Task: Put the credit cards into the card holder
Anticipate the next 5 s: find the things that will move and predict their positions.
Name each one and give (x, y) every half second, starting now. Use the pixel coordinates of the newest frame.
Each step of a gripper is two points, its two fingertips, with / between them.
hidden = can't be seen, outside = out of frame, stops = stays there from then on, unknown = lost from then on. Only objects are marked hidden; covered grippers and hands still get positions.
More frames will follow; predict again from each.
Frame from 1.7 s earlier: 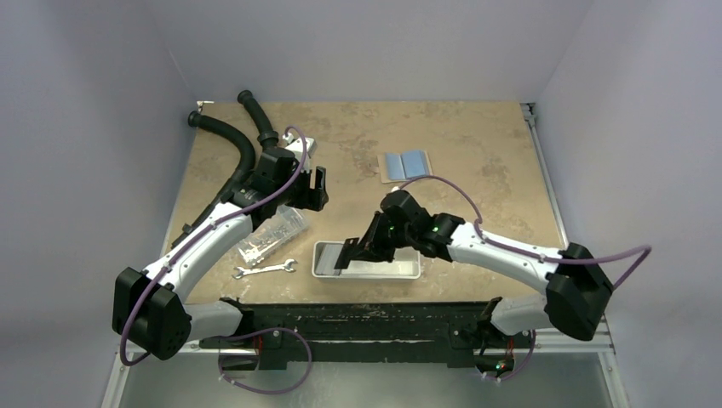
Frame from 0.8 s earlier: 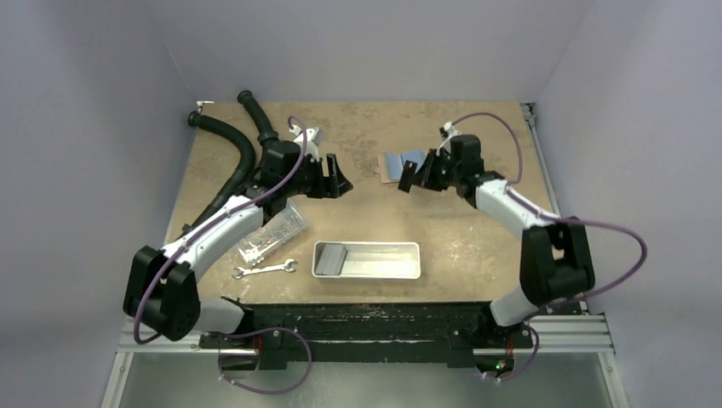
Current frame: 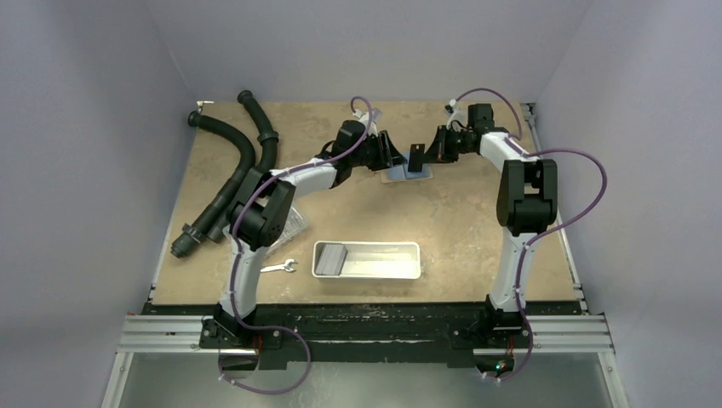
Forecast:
black credit card: (416, 158) (415, 160) (413, 163) (407, 165) stops
robot's left gripper: (399, 162)/(405, 160) (392, 174)/(396, 174) (389, 174)/(391, 173) (389, 174)/(390, 173) (389, 174)/(390, 173) (389, 174)/(390, 173) (389, 174)/(390, 173) (389, 174)/(390, 173) (389, 174)/(390, 173) (388, 173)/(390, 173) (382, 171)/(384, 171)
robot's right gripper: (422, 161)/(422, 161) (421, 165)/(421, 165) (420, 166)/(420, 166) (413, 168)/(413, 168) (412, 168)/(412, 168) (407, 164)/(410, 166) (409, 165)/(409, 165) (411, 166)/(411, 166) (411, 167)/(411, 167) (406, 166)/(407, 166) (404, 163)/(410, 165)

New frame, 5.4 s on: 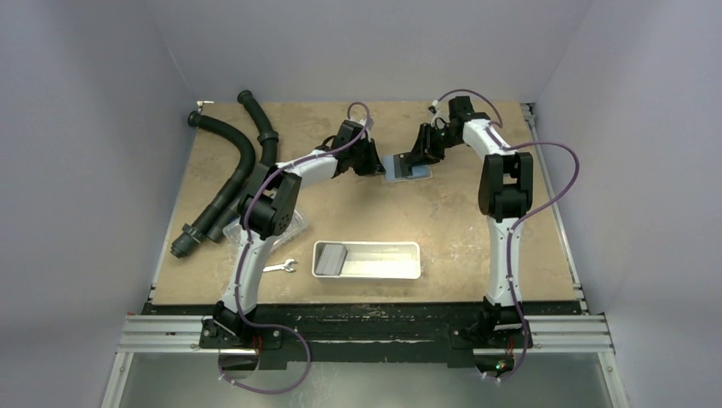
black credit card: (403, 165) (400, 166) (395, 167) (391, 168) (391, 168) (391, 168) (390, 168) (387, 169) (387, 169) (390, 169) (393, 168)
robot's right gripper: (408, 161)/(414, 164) (408, 160)/(409, 161) (403, 162)/(403, 162) (398, 164)/(399, 165) (399, 159)/(407, 163) (403, 160)/(411, 162) (396, 162)/(407, 163) (389, 165)/(399, 167) (388, 165)/(398, 167) (386, 167)/(396, 169) (393, 161)/(408, 163)

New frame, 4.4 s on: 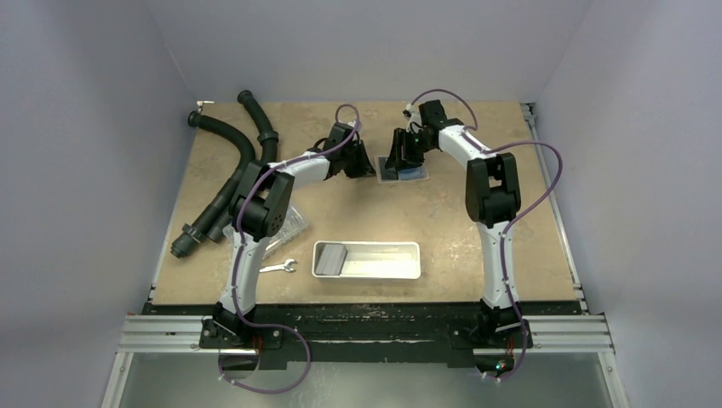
robot's left gripper: (373, 173)/(374, 173) (373, 173)/(374, 173) (373, 173)/(375, 173) (354, 145)/(368, 144) (290, 150)/(315, 152) (291, 150)/(316, 152) stops
robot's right gripper: (386, 167)/(397, 169) (390, 162)/(404, 164) (405, 161)/(422, 162) (401, 168)/(426, 166) (350, 243)/(370, 242) (327, 253)/(350, 259) (324, 258)/(345, 265) (323, 257)/(340, 263) (326, 258)/(338, 262) (330, 260)/(335, 261) (332, 261)/(334, 262)

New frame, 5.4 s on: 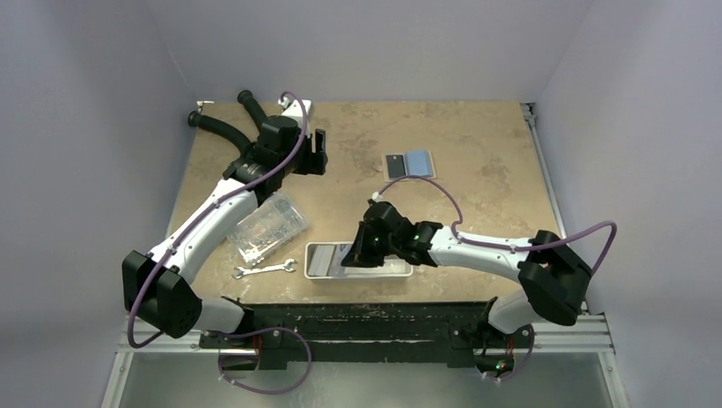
silver credit card: (342, 258) (365, 238) (391, 208) (387, 214) (384, 219) (387, 210) (394, 180) (397, 171) (399, 171) stops
robot's left gripper: (302, 155)/(326, 159) (319, 160)/(342, 164) (348, 166)/(355, 166) (372, 201)/(372, 200) (373, 215)/(373, 214) (377, 206)/(378, 206) (390, 174)/(390, 174) (394, 171)/(394, 170) (393, 171)/(394, 171) (394, 168)/(394, 168) (395, 164)/(395, 164)
robot's right gripper: (345, 262)/(345, 262) (368, 242)/(368, 242) (395, 213)/(395, 213) (391, 219)/(391, 219) (390, 222)/(390, 222) (390, 210)/(395, 209) (419, 149)/(422, 151) stops

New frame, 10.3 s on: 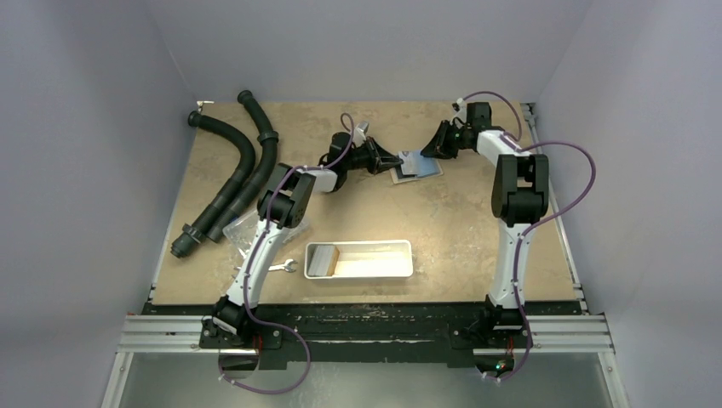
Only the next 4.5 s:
black credit card: (403, 168) (407, 168) (411, 168) (412, 168) (411, 167) (408, 166) (407, 169) (407, 176) stops
silver credit card: (408, 162) (411, 163) (417, 163) (421, 162) (426, 162) (428, 165) (428, 169) (427, 174) stops
blue card holder: (414, 166) (418, 165) (422, 165) (423, 165) (423, 165) (421, 165) (420, 169) (420, 175) stops
robot's left gripper: (402, 162)/(402, 162) (405, 163)/(405, 162) (410, 162)/(410, 162) (415, 163)/(415, 162) (419, 165)/(422, 162) (421, 164)/(427, 160) (419, 169)/(431, 165) (418, 177)/(435, 175) (414, 178)/(431, 176) (422, 178)/(437, 175)
robot's right gripper: (423, 153)/(425, 155) (431, 155)/(441, 160) (439, 159)/(442, 161) (437, 160)/(439, 161) (437, 161)/(438, 161) (438, 163)/(439, 163) (433, 166)/(437, 168) stops

